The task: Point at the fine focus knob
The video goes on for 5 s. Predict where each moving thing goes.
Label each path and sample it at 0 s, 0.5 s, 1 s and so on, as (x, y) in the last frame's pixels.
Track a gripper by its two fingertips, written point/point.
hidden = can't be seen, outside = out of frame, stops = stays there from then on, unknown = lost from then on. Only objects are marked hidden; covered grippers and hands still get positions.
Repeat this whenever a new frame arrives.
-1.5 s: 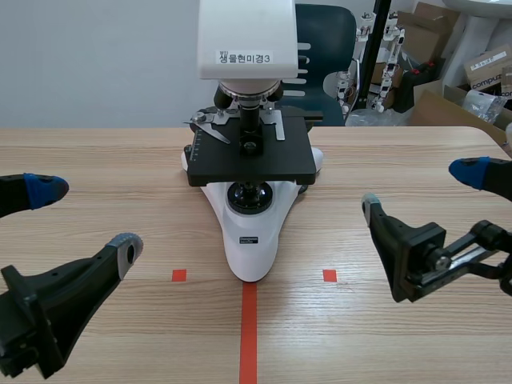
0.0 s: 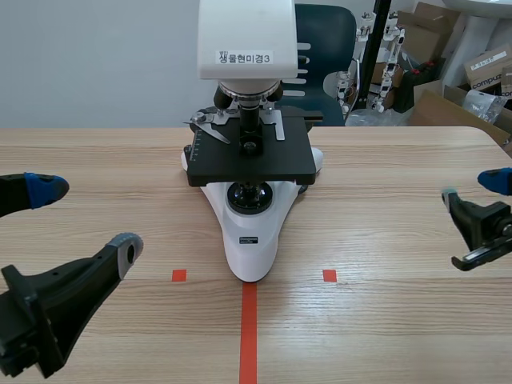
robot's right gripper: (454, 194)/(489, 178) (508, 134)/(509, 134) (446, 106)/(446, 105) (372, 108)/(372, 107) (360, 115)/(360, 114) stops

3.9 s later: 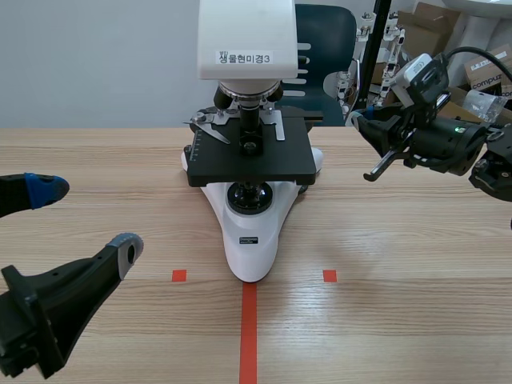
robot's right gripper: (357, 115)/(358, 114) (357, 115)/(358, 115) (357, 115)/(358, 115) (357, 115)/(358, 115) (358, 117)/(358, 116) (445, 149)/(472, 131) (434, 192)/(477, 163) (364, 157)/(441, 96) (359, 202)/(439, 152) (364, 209)/(446, 160) (364, 213)/(445, 165)

